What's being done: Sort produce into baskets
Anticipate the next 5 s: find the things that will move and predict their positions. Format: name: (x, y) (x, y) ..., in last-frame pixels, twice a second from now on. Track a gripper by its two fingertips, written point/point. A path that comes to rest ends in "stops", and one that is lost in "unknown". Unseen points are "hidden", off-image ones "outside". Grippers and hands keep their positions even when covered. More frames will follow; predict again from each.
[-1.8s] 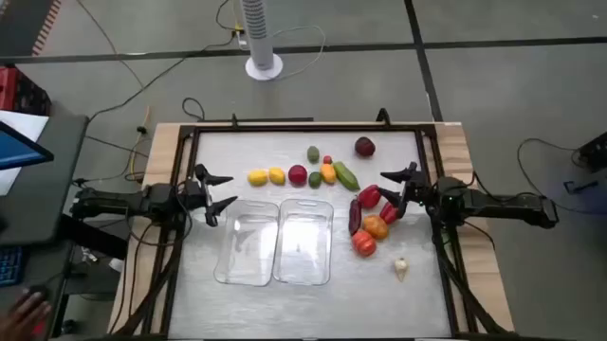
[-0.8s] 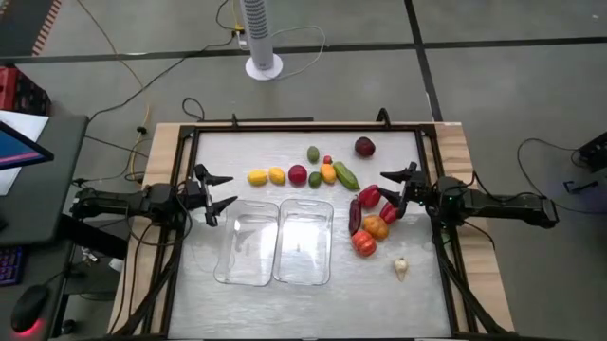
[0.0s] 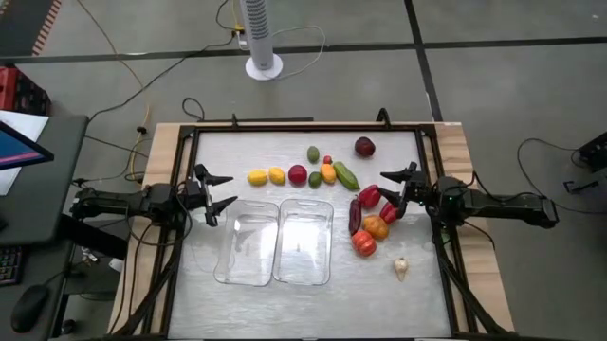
robot's left gripper: (234, 180)/(238, 197) (234, 180)/(238, 197) (235, 182)/(237, 196) (235, 181)/(237, 195) (236, 182)/(238, 195) (249, 167)/(254, 177) (258, 159)/(264, 168) (255, 164)/(259, 176) (257, 164)/(260, 184) (256, 170)/(258, 182) (264, 167)/(265, 178)
robot's right gripper: (375, 188)/(381, 174) (375, 188)/(381, 174) (375, 188)/(381, 174) (375, 188)/(381, 174) (378, 182)/(383, 168) (382, 177)/(385, 162) (363, 178)/(367, 159) (339, 194)/(342, 175) stops

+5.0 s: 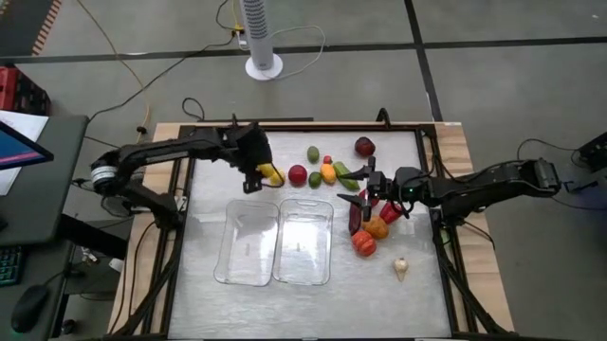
yellow lemon: (265, 170) (257, 213) (264, 233) stops
yellow lemon: (276, 175) (276, 175) (276, 175) (276, 175) (277, 176) (273, 186) (268, 199) (263, 211) (267, 198) (278, 192) (279, 191)
robot's left gripper: (264, 167)/(265, 178) (257, 205)/(257, 219) (263, 177)/(266, 197) (275, 165)/(275, 182) (279, 167)/(277, 183) (276, 173)/(275, 183) (274, 162)/(274, 172) (263, 203)/(261, 217) (268, 191)/(267, 211) (269, 170)/(270, 186) (281, 184)/(280, 197)

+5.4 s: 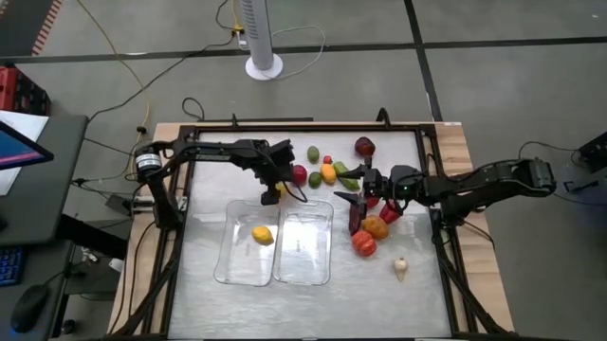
yellow lemon: (279, 189) (278, 191) (276, 187) (272, 191) (266, 211) (254, 219) (248, 224) stops
round red fruit: (298, 175) (298, 175) (298, 175) (298, 175) (298, 175) (298, 175) (298, 175) (298, 175) (299, 180) (296, 177) (278, 197)
robot's left gripper: (280, 181)/(280, 196) (276, 187)/(275, 199) (274, 187)/(273, 194) (271, 182)/(270, 189) (268, 211)/(265, 223) (282, 177)/(281, 195) (294, 159)/(293, 176) (302, 162)/(301, 183) (298, 172)/(297, 191) (295, 171)/(293, 185) (282, 188)/(279, 205)

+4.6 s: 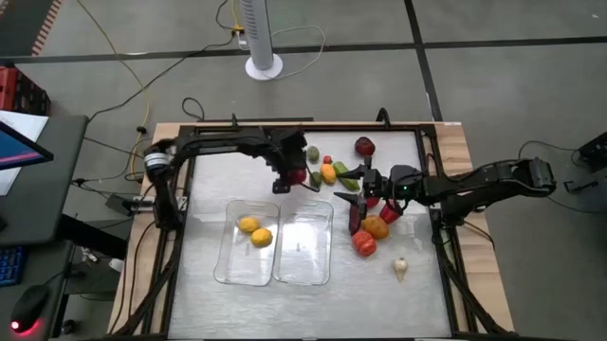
yellow lemon: (262, 238) (262, 238) (263, 236) (246, 272) (249, 269) stops
round red fruit: (296, 175) (274, 203) (265, 218) (265, 225) (261, 224) (261, 224) (261, 224) (261, 224) (261, 224) (261, 225) (263, 229)
green avocado: (313, 153) (313, 153) (313, 153) (313, 153) (313, 153) (313, 153) (314, 154) (312, 154) (293, 162) (267, 193) (252, 217)
robot's left gripper: (294, 169)/(293, 184) (272, 197)/(269, 214) (255, 201)/(256, 224) (277, 175)/(277, 200) (302, 146)/(308, 165) (306, 145)/(316, 160) (305, 148)/(315, 164) (309, 149)/(315, 159) (308, 146)/(310, 159) (254, 205)/(253, 219) (260, 193)/(261, 216)

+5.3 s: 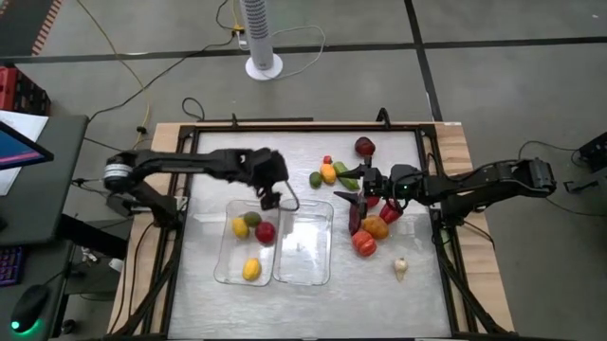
round red fruit: (266, 232) (266, 232) (266, 232) (266, 232) (266, 232) (266, 232) (266, 232) (265, 240) (264, 249) stops
green lime: (315, 179) (315, 179) (315, 179) hidden hidden hidden hidden (269, 224) stops
robot's left gripper: (277, 173)/(281, 193) (297, 166)/(299, 184) (318, 167)/(318, 186) (316, 174)/(316, 192) (308, 178)/(308, 188) (302, 167)/(302, 176) (253, 201)/(252, 210) (256, 196)/(256, 215) (297, 166)/(298, 185) (329, 165)/(328, 182) (327, 169)/(324, 186)

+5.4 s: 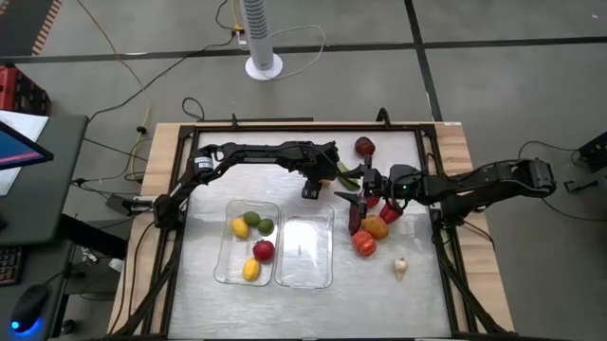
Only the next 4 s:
orange mango: (325, 176) (315, 169) (265, 210) (260, 220) (255, 229) stops
green cucumber: (346, 176) (346, 176) (346, 176) (346, 176) (346, 176) (337, 189) (322, 210) (306, 231) (308, 224)
robot's left gripper: (322, 172)/(320, 183) (315, 164)/(314, 176) (266, 207)/(264, 218) (257, 192)/(260, 212) (260, 190)/(262, 212) (246, 185)/(248, 207) (246, 167)/(251, 193) (245, 172)/(247, 201) (242, 175)/(243, 203)
robot's right gripper: (334, 193)/(337, 175) (334, 193)/(336, 175) (334, 194)/(337, 176) (335, 191)/(340, 173) (341, 180)/(352, 166) (343, 182)/(349, 174) (329, 190)/(332, 178) (309, 235)/(309, 216) (327, 187)/(337, 170)

